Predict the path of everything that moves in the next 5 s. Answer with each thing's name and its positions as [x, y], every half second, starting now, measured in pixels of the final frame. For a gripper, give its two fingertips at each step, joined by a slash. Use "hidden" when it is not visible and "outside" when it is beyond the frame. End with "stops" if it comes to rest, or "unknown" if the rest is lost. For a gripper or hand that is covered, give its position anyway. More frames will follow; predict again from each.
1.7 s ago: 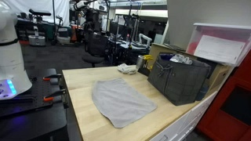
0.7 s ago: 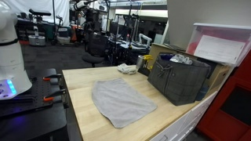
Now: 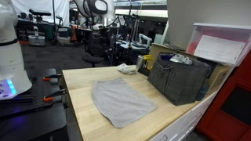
gray towel: [121, 102] [121, 102] [121, 102] [121, 102] [120, 102] [120, 101] [121, 98] [122, 96] [122, 97] [122, 98] [123, 99]
gripper: [110, 54]/[104, 52] [118, 66]/[112, 62] [124, 74]/[120, 70] [124, 80]/[119, 75] [121, 80]/[119, 77] [120, 78]/[120, 78] [124, 71]/[124, 71] [129, 69]/[129, 68] [134, 73]/[134, 72] [138, 78]/[138, 77] [144, 80]/[144, 80]

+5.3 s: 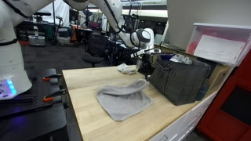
gripper: [147, 81]/[147, 81] [151, 78]/[147, 79] [139, 70]/[134, 69] [122, 75]/[119, 73] [107, 84]/[106, 82] [102, 86]/[102, 85] [110, 85]/[109, 85] [111, 86]/[110, 86] [109, 88]/[109, 88] [112, 85]/[112, 85] [111, 86]/[110, 85]

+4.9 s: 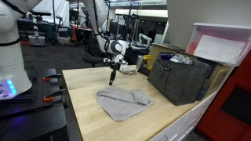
gripper: [111, 85]/[110, 85] [111, 86]/[110, 85] [110, 89]/[109, 88] [112, 86]/[112, 86] [118, 82]/[118, 82] [119, 86]/[119, 86] [119, 88]/[119, 88] [112, 91]/[112, 91] [111, 94]/[112, 94] [115, 86]/[121, 90] [126, 71]/[132, 73]

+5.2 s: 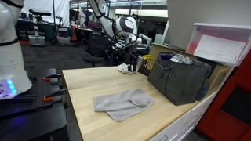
gripper: [130, 71]/[134, 71] [132, 71]/[134, 70] [131, 76]/[133, 75] [135, 89]/[135, 86] [147, 96]/[142, 91] [150, 100]/[141, 95] [150, 102]/[146, 100] [152, 97]/[152, 97] [156, 95]/[155, 94] [161, 85]/[161, 85] [167, 85]/[162, 83]

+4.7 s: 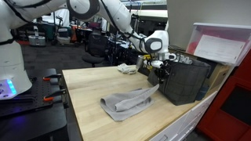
gripper: [162, 84]/[161, 83] [169, 88]/[163, 85] [156, 98]/[150, 93] [136, 103]/[133, 98] [120, 106]/[121, 102] [118, 109]/[120, 106] [119, 112]/[122, 112] [120, 113]/[123, 110] [126, 116]/[128, 110] [126, 119]/[130, 113] [117, 120]/[126, 114]

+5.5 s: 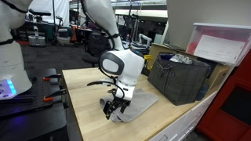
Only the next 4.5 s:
gray towel: [129, 105] [129, 105] [129, 105] [129, 105] [130, 103] [132, 99] [132, 96] [128, 97] [119, 98] [115, 98]
gripper: [108, 118]/[121, 113] [109, 109]/[122, 103] [105, 111]/[116, 106] [107, 111]/[114, 108] [112, 105]/[113, 104] [118, 90]/[119, 89] [118, 87]/[118, 86] [111, 89]/[111, 89] [100, 93]/[100, 92] [97, 91]/[98, 90]

